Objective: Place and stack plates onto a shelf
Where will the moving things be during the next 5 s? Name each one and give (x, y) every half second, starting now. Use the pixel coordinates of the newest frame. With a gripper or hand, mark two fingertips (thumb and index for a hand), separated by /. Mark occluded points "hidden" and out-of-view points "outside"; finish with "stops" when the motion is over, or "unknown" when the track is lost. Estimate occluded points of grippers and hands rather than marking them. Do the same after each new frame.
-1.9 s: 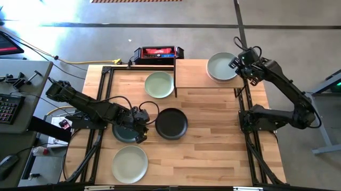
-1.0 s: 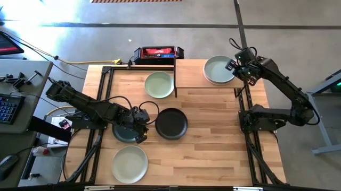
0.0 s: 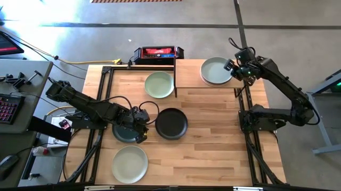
robot's right gripper: (231, 75)/(231, 75) (231, 75)/(231, 75) (231, 76)/(231, 76) (233, 75)/(233, 75) (233, 75)/(233, 75) (234, 74)/(234, 74) (235, 74)/(235, 74) (235, 74)/(235, 74) (235, 72)/(239, 74) (230, 70)/(234, 72) (220, 77)/(224, 77)

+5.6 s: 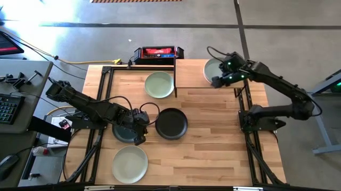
robot's left gripper: (147, 128)/(148, 133) (147, 128)/(148, 133) (146, 128)/(148, 132) (149, 128)/(150, 132) (153, 128)/(154, 133) (155, 110)/(156, 115) (153, 92)/(154, 97) (152, 90)/(153, 94) (152, 96)/(152, 100) (153, 94)/(153, 98) (153, 96)/(153, 96)
robot's right gripper: (211, 85)/(215, 84) (209, 84)/(214, 83) (212, 83)/(217, 82) (213, 85)/(217, 84) (204, 91)/(207, 89) (200, 98)/(203, 96) (201, 95)/(203, 92) (201, 94)/(204, 91) (201, 93)/(204, 91) (200, 94)/(203, 92) (200, 96)/(203, 94)

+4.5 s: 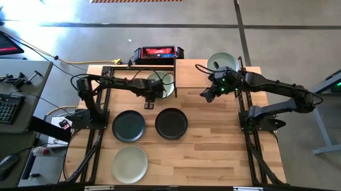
light green plate: (159, 84) (155, 82) (153, 84) (150, 78) (147, 72) (152, 64) (163, 54) (173, 45) (188, 52) (196, 63) (195, 65)
hand on the right: outside outside outside outside outside outside outside (294, 12)/(295, 16) (283, 14)/(283, 18) (263, 12)/(263, 17) (260, 22)/(260, 27)
robot's left gripper: (153, 94)/(153, 98) (153, 96)/(153, 96) (152, 97)/(152, 97) (150, 95)/(150, 95) (148, 89)/(148, 89) (153, 78)/(153, 78) (159, 67)/(159, 67) (169, 60)/(169, 60) (183, 70)/(183, 70) (188, 79)/(188, 79) (188, 80)/(188, 80)
robot's right gripper: (200, 95)/(203, 92) (200, 96)/(203, 94) (200, 96)/(203, 94) (200, 96)/(203, 94) (200, 97)/(203, 94) (201, 95)/(204, 93) (201, 92)/(204, 89) (208, 76)/(211, 73) (226, 70)/(227, 68) (221, 77)/(223, 75) (216, 78)/(218, 76)

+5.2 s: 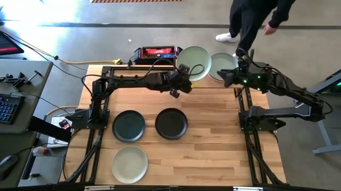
hand on the left: outside outside outside outside outside outside outside outside (224, 34)/(221, 36) (223, 42)/(220, 45) outside
hand on the right: (264, 30)/(264, 35) (241, 34)/(241, 38) (234, 30)/(235, 34) (250, 28)/(251, 32) (258, 20)/(260, 24) (267, 13)/(269, 16) (268, 23)/(269, 27) (269, 34)/(270, 39) (273, 42)/(273, 47) (288, 48)/(289, 52) (309, 68)/(309, 73)
robot's left gripper: (187, 79)/(187, 79) (186, 82)/(186, 82) (186, 82)/(186, 82) (185, 82)/(185, 82) (186, 80)/(185, 82) (181, 72)/(180, 76) (169, 63)/(169, 67) (156, 52)/(158, 57) (156, 54)/(158, 59) (154, 56)/(155, 61) (152, 56)/(154, 60)
robot's right gripper: (217, 72)/(221, 70) (210, 67)/(215, 66) (210, 68)/(212, 68) (210, 69)/(210, 69) (211, 70)/(211, 70) (216, 66)/(216, 66) (208, 65)/(208, 65) (205, 68)/(205, 68) (207, 68)/(207, 68) (207, 68)/(207, 68) (210, 68)/(210, 68)

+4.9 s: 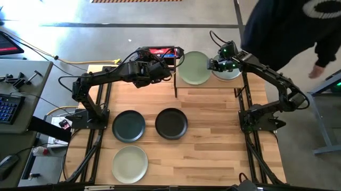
hand on the left: outside outside outside (233, 36)/(229, 39) (257, 34)/(254, 37) (266, 22)/(269, 25) (257, 25)/(257, 28) (246, 34)/(243, 38) (241, 40)/(238, 44) (244, 45)/(240, 48) (270, 72)/(266, 76)
hand on the right: (311, 73)/(310, 77) (304, 51)/(304, 55) (289, 43)/(289, 47) (287, 30)/(288, 34) (291, 16)/(290, 21) outside (294, 9)/(293, 13) (295, 19)/(295, 23) (294, 37)/(293, 41) (297, 50)/(296, 55) (319, 65)/(319, 69)
robot's left gripper: (152, 56)/(154, 60) (152, 56)/(154, 61) (153, 57)/(155, 62) (153, 57)/(155, 62) (153, 57)/(155, 62) (153, 65)/(155, 70) (144, 84)/(147, 88) (140, 98)/(142, 102) (133, 107)/(135, 111) (128, 114)/(131, 118) (142, 126)/(146, 129)
robot's right gripper: (210, 68)/(210, 68) (210, 68)/(210, 68) (209, 67)/(209, 67) (209, 68)/(209, 68) (208, 67)/(209, 67) (205, 71)/(206, 71) (201, 91)/(202, 90) (199, 101)/(200, 100) (195, 108)/(197, 106) stops

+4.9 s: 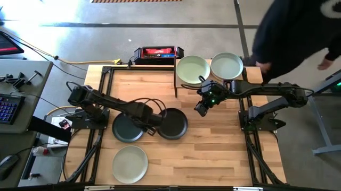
dark teal plate: (128, 126) (128, 126) (128, 126) (128, 126) (128, 126) (127, 126) (131, 117) (138, 102) (144, 87) (148, 63) (156, 50)
hand on the left: (268, 69)/(265, 73) (275, 82)/(270, 84) outside outside outside (271, 79)/(266, 81) (263, 65)/(258, 68) (250, 43)/(246, 45) (237, 20)/(234, 23) outside (188, 22)/(185, 25)
robot's left gripper: (140, 125)/(144, 128) (144, 126)/(148, 129) (143, 127)/(147, 129) (142, 127)/(146, 129) (142, 127)/(146, 129) (140, 128)/(143, 130) (138, 129)/(138, 129) (141, 118)/(141, 118) (147, 102)/(147, 102) (147, 79)/(147, 79) (153, 68)/(153, 68)
robot's right gripper: (194, 109)/(196, 106) (194, 109)/(196, 106) (194, 109)/(196, 106) (194, 109)/(196, 106) (194, 109)/(196, 106) (194, 109)/(196, 106) (194, 109)/(196, 106) (188, 101)/(190, 99) (185, 73)/(186, 71) (192, 46)/(194, 43) (195, 31)/(198, 29)

